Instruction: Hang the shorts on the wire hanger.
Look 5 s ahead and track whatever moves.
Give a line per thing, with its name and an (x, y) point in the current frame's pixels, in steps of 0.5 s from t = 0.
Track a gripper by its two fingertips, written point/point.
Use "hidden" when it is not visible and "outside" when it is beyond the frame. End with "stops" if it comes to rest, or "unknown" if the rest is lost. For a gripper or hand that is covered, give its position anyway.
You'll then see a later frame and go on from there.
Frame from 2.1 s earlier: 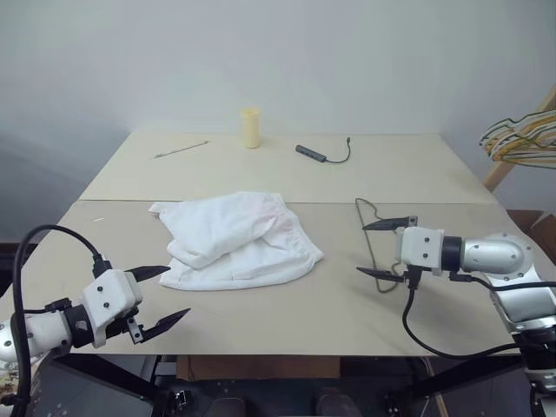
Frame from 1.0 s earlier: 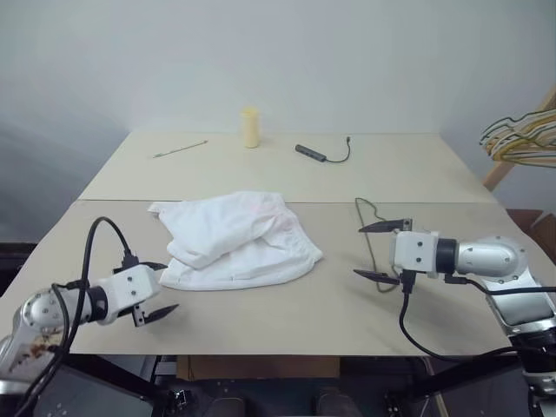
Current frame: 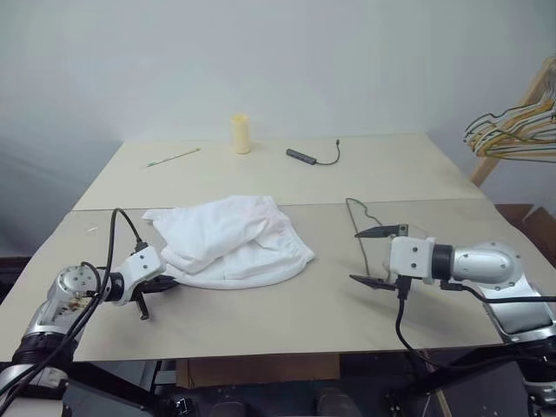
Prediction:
white shorts: (230, 242) (222, 249) (222, 250) (221, 249) (238, 263) (237, 152) (236, 180) (248, 251) (246, 271) (246, 280) (240, 282)
green wire hanger: (377, 240) (374, 238) (372, 239) (370, 239) (367, 237) (376, 236) (351, 229) (356, 235) (367, 237) (370, 237) (363, 235)
left gripper: (175, 278)/(179, 282) (159, 291)/(162, 296) (159, 290)/(162, 296) (160, 286)/(162, 292) (158, 304)/(162, 309) (149, 79)/(152, 84) (144, 178)/(146, 183) (162, 317)/(163, 323) (155, 345)/(155, 361) (164, 284)/(171, 324) (203, 226)/(218, 273)
right gripper: (354, 235)/(349, 275) (308, 242)/(313, 275) (300, 254)/(305, 274) (297, 267)/(300, 273) (321, 295)/(322, 301) (322, 105)/(321, 110) (318, 200)/(319, 205) (322, 283)/(323, 289) (336, 298)/(342, 312) (349, 252)/(346, 279) (347, 216)/(331, 243)

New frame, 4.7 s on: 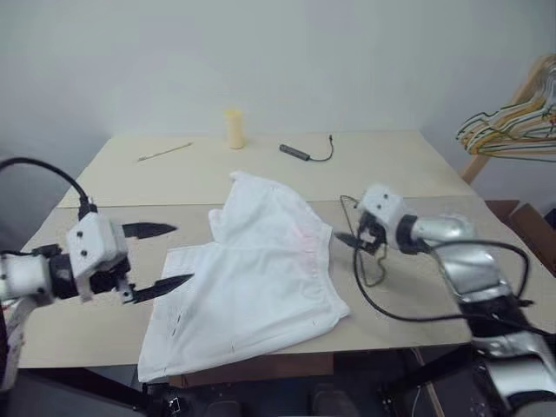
white shorts: (246, 281) (236, 282) (232, 287) (234, 286) stops
green wire hanger: (371, 237) (357, 233) (350, 235) (326, 181) (302, 128) (268, 132) (257, 134) (240, 127) (230, 119) (235, 118) (243, 123)
left gripper: (177, 228)/(195, 275) (220, 225)/(234, 273) (222, 235)/(235, 284) (231, 198)/(240, 225) (241, 160)/(245, 166) (247, 142)/(250, 144) (241, 135)/(245, 137) (222, 129)/(226, 132) (204, 125)/(208, 128) (204, 125)/(207, 128) (212, 129)/(215, 132)
right gripper: (354, 206)/(334, 235) (342, 223)/(328, 249) (340, 244)/(334, 255) (324, 212)/(319, 219) (308, 179)/(304, 183) (287, 190)/(284, 194) (287, 192)/(279, 202) (302, 185)/(285, 207) (304, 208)/(300, 232) (297, 228)/(301, 242) (291, 231)/(290, 236)

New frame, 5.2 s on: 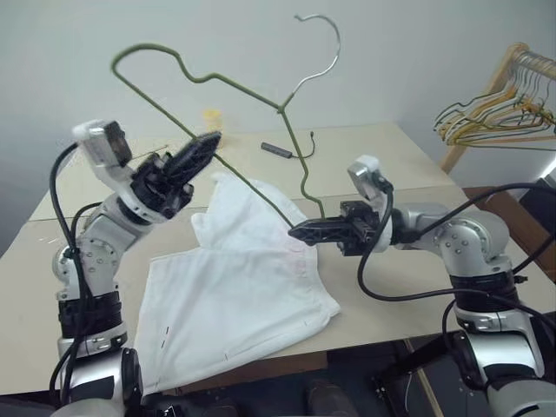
white shorts: (238, 284) (239, 284) (229, 288) (231, 288) (230, 288) (228, 288) (233, 283) (237, 273) (220, 287) (214, 291) (212, 291)
green wire hanger: (249, 126) (310, 162) (385, 242) (376, 250) (357, 251) (332, 246) (323, 231) (320, 206) (278, 209) (260, 212) (250, 212)
left gripper: (218, 131)/(222, 136) (241, 234)/(258, 261) (232, 264)/(239, 303) (230, 270)/(236, 309) (230, 273)/(236, 312) (231, 276)/(238, 315) (230, 274)/(240, 313) (227, 248)/(239, 285) (206, 174)/(217, 213) (203, 184)/(203, 223) (203, 194)/(205, 221)
right gripper: (289, 230)/(288, 234) (325, 236)/(324, 241) (406, 299)/(406, 302) (401, 303)/(401, 306) (390, 301)/(390, 305) (374, 294)/(374, 297) (361, 276)/(361, 280) (350, 253)/(350, 256) (322, 243)/(321, 247) (310, 242)/(309, 246) (307, 237)/(304, 245)

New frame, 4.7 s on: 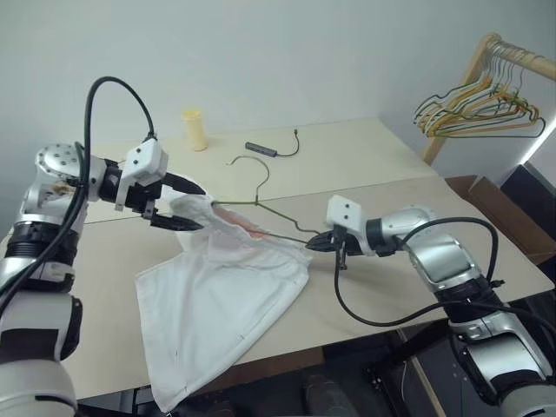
white shorts: (213, 291) (212, 291) (210, 290) (209, 291) (206, 292) (222, 288) (243, 280) (247, 276) (255, 261) (275, 234) (279, 225)
green wire hanger: (253, 215) (248, 209) (244, 203) (241, 195) (239, 192) (231, 198) (219, 208) (219, 213) (232, 205) (243, 198) (249, 194)
left gripper: (206, 193)/(204, 227) (200, 194)/(205, 218) (195, 195)/(206, 208) (190, 189)/(202, 203) (187, 187)/(200, 201) (179, 193)/(192, 207) (169, 203)/(182, 217) (171, 207)/(182, 220) (181, 199)/(191, 211) (191, 194)/(202, 206) (196, 191)/(208, 203)
right gripper: (307, 243)/(306, 247) (307, 232)/(303, 245) (308, 222)/(301, 242) (309, 235)/(302, 250) (291, 262)/(289, 266) (304, 251)/(303, 254) (326, 231)/(326, 235) (331, 218)/(328, 222) (314, 200)/(312, 206) (314, 154)/(310, 162) (327, 163)/(323, 169)

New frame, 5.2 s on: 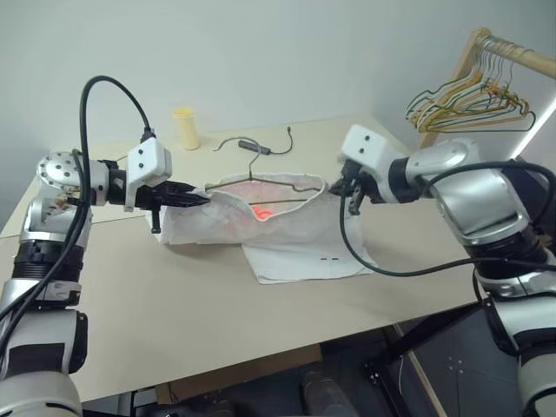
white shorts: (274, 228) (278, 231) (274, 232) (274, 232) (274, 231) (272, 231) (271, 230) (302, 221) (367, 233) (430, 226) (452, 217)
green wire hanger: (251, 191) (262, 200) (259, 204) (255, 203) (258, 202) (259, 201) (263, 199) (316, 171) (413, 176) (491, 157) (525, 146)
left gripper: (197, 189)/(210, 201) (208, 198)/(221, 210) (204, 197)/(217, 209) (202, 199)/(215, 211) (203, 196)/(216, 209) (204, 195)/(217, 208) (207, 188)/(215, 216) (196, 140)/(212, 178) (206, 126)/(222, 160) (208, 122)/(223, 157) (216, 120)/(232, 153)
right gripper: (332, 186)/(328, 191) (317, 180)/(313, 187) (321, 189)/(317, 203) (329, 177)/(323, 210) (309, 179)/(303, 214) (304, 191)/(293, 208) (307, 194)/(294, 207) (349, 185)/(341, 192) (420, 195)/(416, 201) (488, 180)/(485, 186) (526, 153)/(523, 159)

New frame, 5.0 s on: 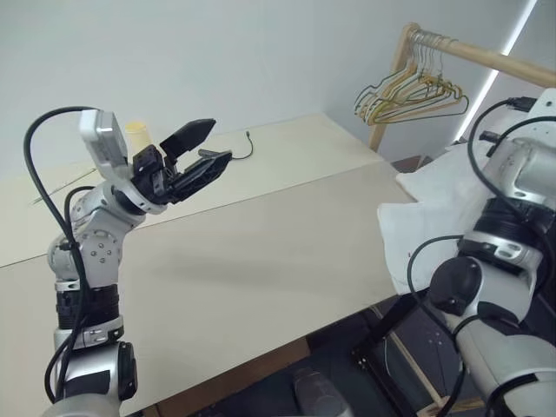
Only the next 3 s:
white shorts: (452, 217) (468, 217) (473, 217) (476, 220) (476, 221) (489, 235) (512, 272)
green wire hanger: (525, 146) (541, 163) (545, 167) hidden hidden hidden hidden
left gripper: (216, 120)/(232, 153) (216, 118)/(232, 150) (215, 117)/(233, 149) (216, 121)/(232, 154) (216, 124)/(232, 156) (180, 174)/(202, 200) (170, 219)/(199, 244)
right gripper: (526, 153)/(523, 159) (545, 154)/(543, 160) (550, 154)/(548, 160) (552, 128)/(546, 154) (534, 81)/(492, 99) (401, 128)/(362, 144) (328, 186)/(302, 216)

